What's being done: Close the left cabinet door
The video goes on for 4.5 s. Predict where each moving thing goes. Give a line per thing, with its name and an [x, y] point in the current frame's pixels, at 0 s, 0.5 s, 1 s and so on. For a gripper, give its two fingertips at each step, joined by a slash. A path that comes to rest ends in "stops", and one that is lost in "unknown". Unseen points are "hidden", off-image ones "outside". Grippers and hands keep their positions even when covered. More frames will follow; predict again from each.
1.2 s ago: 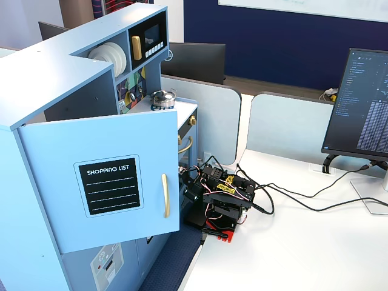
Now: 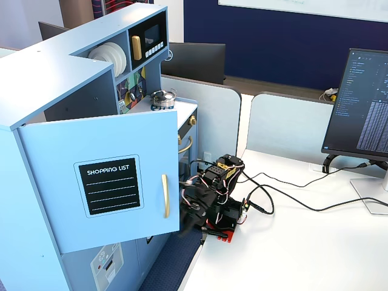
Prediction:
light blue cabinet door with shopping list: [105, 180] [105, 180] [105, 180] [104, 178] [96, 168] [88, 162] [79, 159] stops
black robot gripper: [174, 234]/[181, 237] [174, 244]/[182, 247] [173, 253]/[183, 257] [166, 256]/[176, 260] [132, 229]/[139, 235] [122, 209]/[126, 216] [126, 195]/[129, 201] [162, 196]/[164, 199] [180, 201]/[182, 203] [181, 203]/[183, 205]

